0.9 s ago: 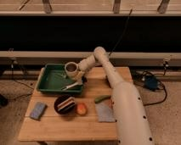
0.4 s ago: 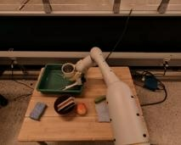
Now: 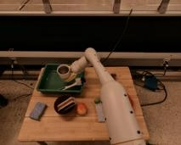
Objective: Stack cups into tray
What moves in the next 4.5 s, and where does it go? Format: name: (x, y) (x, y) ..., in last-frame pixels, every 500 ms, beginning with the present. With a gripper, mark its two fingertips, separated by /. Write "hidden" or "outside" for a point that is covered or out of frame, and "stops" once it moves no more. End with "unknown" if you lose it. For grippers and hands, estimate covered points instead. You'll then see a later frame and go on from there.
white cup: (64, 72) (61, 73) (60, 73) (60, 74) (60, 74) (61, 74) (63, 73) (64, 73) (62, 73) (61, 72)
robot's right gripper: (64, 79)/(64, 78) (61, 81)/(61, 80) (61, 81)/(60, 80) (61, 81)/(60, 80) (61, 82)/(60, 80) (63, 83)/(61, 78) (63, 80)/(62, 79) (64, 84)/(61, 76) (64, 86)/(60, 73) (64, 85)/(60, 72)

